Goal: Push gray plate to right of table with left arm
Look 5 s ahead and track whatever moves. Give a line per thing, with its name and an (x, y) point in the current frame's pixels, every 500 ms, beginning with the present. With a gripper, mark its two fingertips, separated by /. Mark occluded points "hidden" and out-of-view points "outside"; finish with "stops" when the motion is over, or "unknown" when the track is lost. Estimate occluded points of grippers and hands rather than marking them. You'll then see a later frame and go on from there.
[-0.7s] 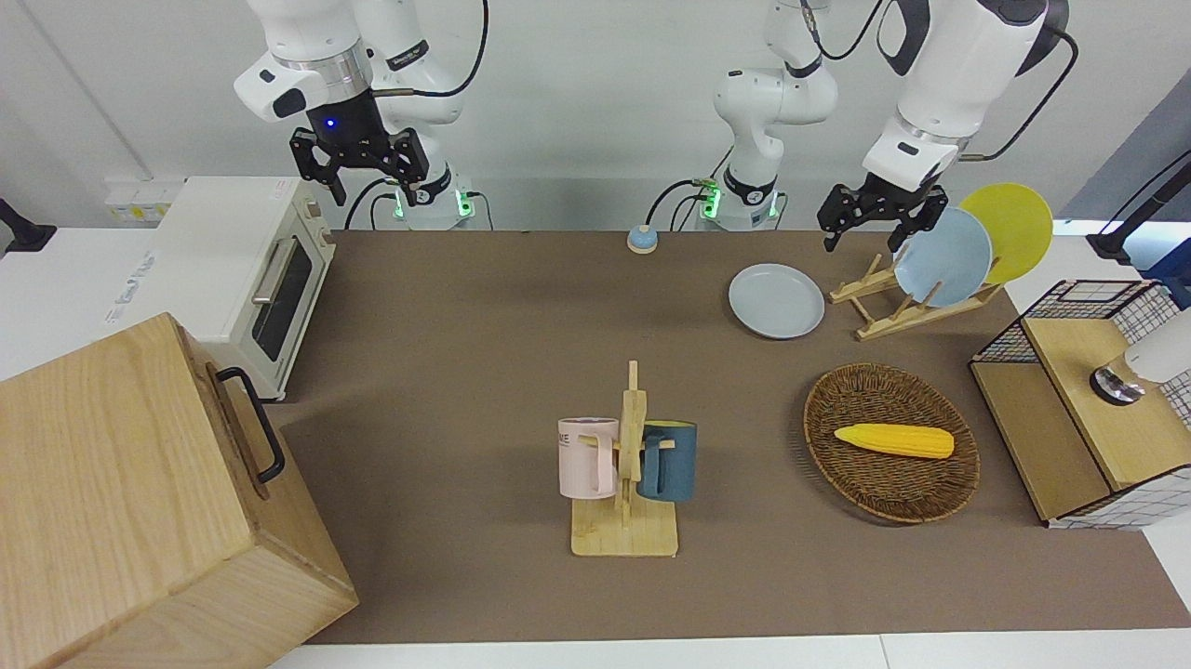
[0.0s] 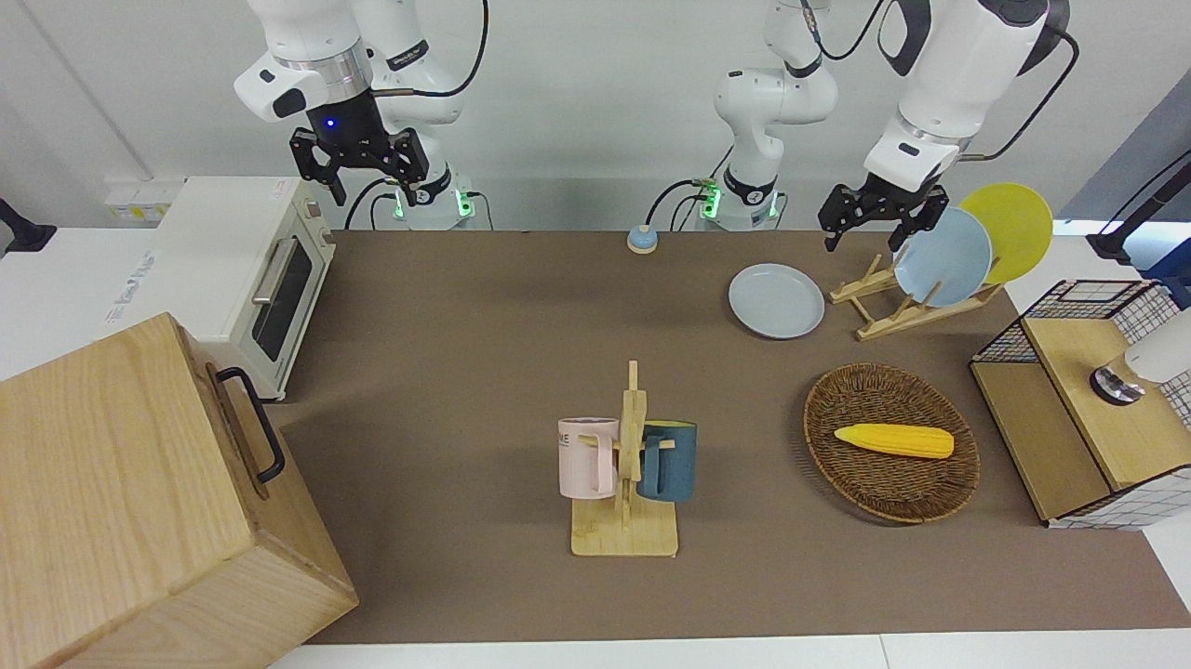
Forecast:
robot's left gripper: (831, 247)/(890, 247) (825, 257)/(878, 255) (819, 272)/(867, 270) (803, 289)/(846, 286) (794, 290)/(834, 287) (792, 297)/(827, 295) (798, 297)/(826, 295) (790, 297)/(828, 295) (786, 294)/(827, 292) (785, 293)/(827, 295) (789, 299)/(830, 305)

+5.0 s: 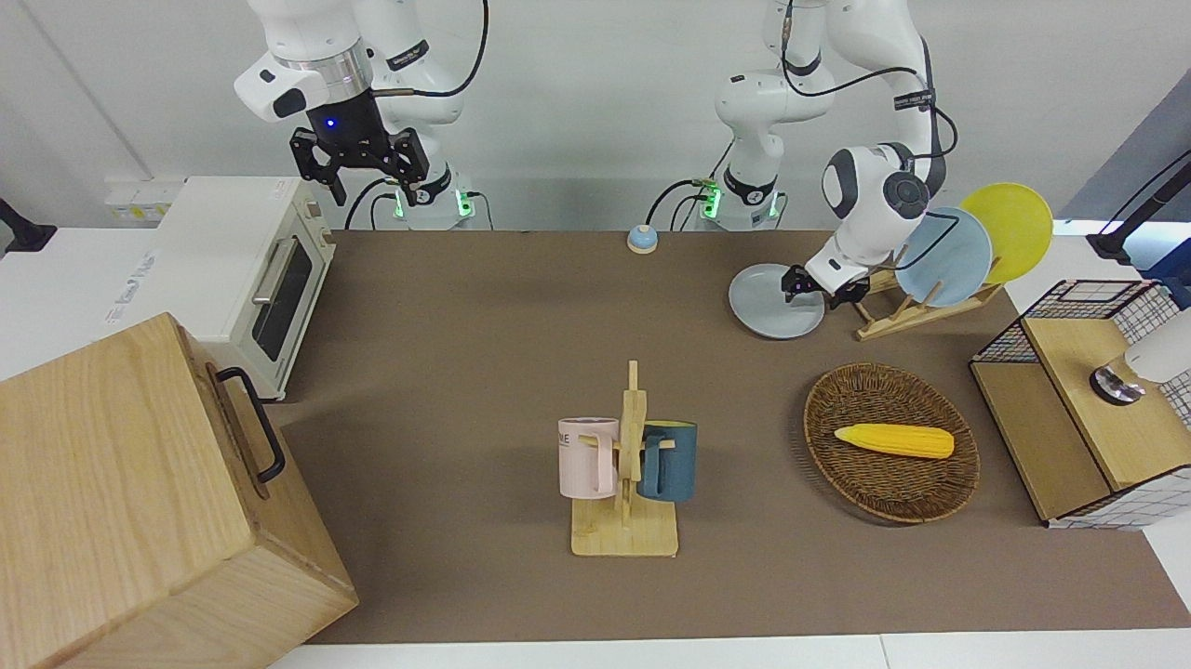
gray plate: (776, 301) (773, 301) (756, 306) (701, 309) (641, 307) (594, 309) (552, 313) (527, 321) (517, 323) stops
robot's left gripper: (789, 299)/(830, 305) (800, 305)/(815, 306) (798, 306)/(803, 306) (736, 304)/(739, 303) (673, 298)/(675, 297) (622, 296)/(624, 295) (590, 305)/(592, 305) (560, 313)/(562, 313) (542, 313)/(575, 309) (594, 292)/(635, 288) (700, 289)/(747, 286)

